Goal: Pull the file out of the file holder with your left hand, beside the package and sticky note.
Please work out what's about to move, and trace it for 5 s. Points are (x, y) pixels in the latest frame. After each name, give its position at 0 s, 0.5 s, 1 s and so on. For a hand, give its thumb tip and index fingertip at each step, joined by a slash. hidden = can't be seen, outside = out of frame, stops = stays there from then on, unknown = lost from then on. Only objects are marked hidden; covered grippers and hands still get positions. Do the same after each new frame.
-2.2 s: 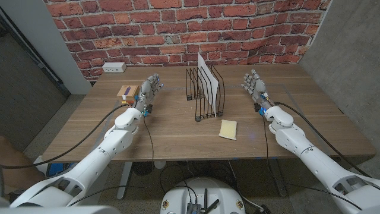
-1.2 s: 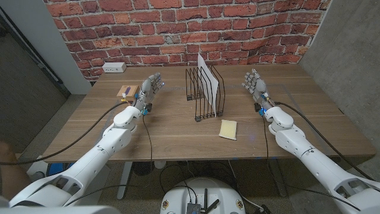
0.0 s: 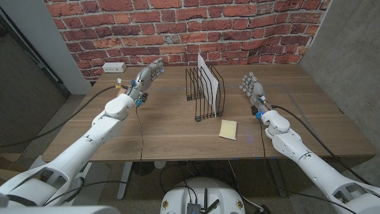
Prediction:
left hand: (160, 65)/(161, 59) (168, 61)/(168, 53) (176, 58)/(175, 48) (182, 56)/(183, 45) (186, 56)/(192, 43) (191, 56)/(201, 41) (190, 59)/(205, 46) (187, 62)/(206, 52) (184, 63)/(206, 56) (183, 63)/(207, 60) (183, 64)/(207, 61)

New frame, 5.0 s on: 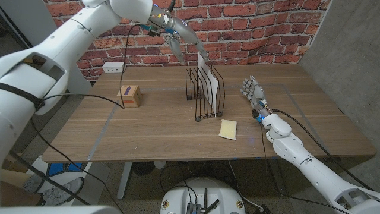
left hand: (183, 64)/(207, 61) (187, 66)/(211, 64) (189, 67)/(213, 66) (192, 68)/(213, 68) (194, 69)/(214, 69) (197, 70)/(215, 70) (198, 70)/(215, 70) (199, 70)/(215, 71) (202, 70)/(214, 72) (204, 71)/(213, 73) (205, 71)/(213, 72)

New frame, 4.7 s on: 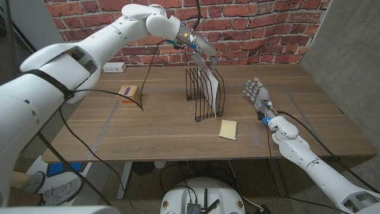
white paper sheet: (208, 83) (208, 83) (208, 83) (208, 83) (209, 84) (209, 83) (209, 83) (210, 82) (210, 81) (210, 79) (209, 75)
left hand: (205, 71)/(213, 73) (206, 71)/(213, 72) (206, 71)/(212, 72) (207, 71)/(211, 72) (208, 70)/(211, 71) (207, 68)/(211, 70) (207, 66)/(211, 67) (207, 64)/(211, 65) (207, 62)/(211, 63) (207, 59)/(211, 59) (206, 54)/(209, 54)

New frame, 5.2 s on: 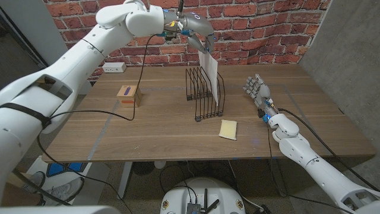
white paper sheet: (209, 73) (208, 67) (205, 59) (197, 51) (189, 49) (182, 49) (175, 51) (173, 56) (172, 62) (173, 67) (164, 67)
left hand: (205, 52)/(208, 52) (202, 45)/(205, 44) (196, 37)/(200, 35) (189, 28)/(192, 26) (180, 25)/(184, 22) (171, 26)/(174, 23) (163, 29)/(166, 26) (160, 35)/(163, 32) (160, 41)/(163, 38) (159, 46)/(162, 43) (156, 49)/(159, 46)
right hand: (257, 74)/(249, 78) (258, 73)/(250, 76) (258, 72)/(250, 74) (257, 71)/(250, 73) (255, 70)/(248, 73) (254, 70)/(246, 73) stops

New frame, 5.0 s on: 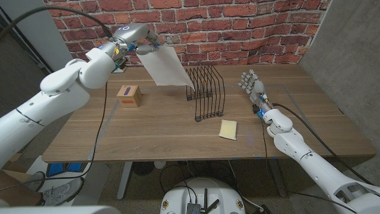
white paper sheet: (164, 67) (160, 70) (163, 73) (165, 77) (168, 81) (171, 84) (173, 83) (174, 82) (174, 85) (175, 89) (175, 90)
left hand: (156, 49)/(159, 46) (151, 51)/(154, 48) (155, 56)/(158, 53) (159, 60)/(161, 58) (162, 65)/(165, 62) (165, 68)/(168, 65) (168, 68)/(171, 66) (170, 67)/(174, 66) (170, 71)/(175, 71) (171, 76)/(176, 76) (171, 78)/(177, 77)

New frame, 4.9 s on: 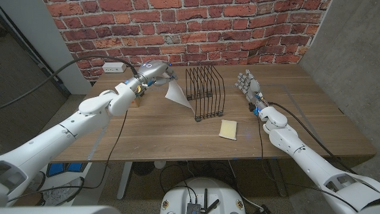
white paper sheet: (175, 91) (173, 86) (171, 80) (172, 79) (173, 87) (176, 94) (181, 97) (183, 101) (183, 104) (181, 106) (179, 107)
left hand: (171, 79)/(177, 79) (170, 72)/(175, 71) (170, 65)/(175, 65) (172, 66)/(177, 66) (173, 75)/(179, 75) (174, 84)/(180, 84) (176, 92)/(182, 93) (174, 99)/(180, 99) (173, 104)/(180, 103) (170, 108)/(176, 107) (167, 112)/(174, 110)

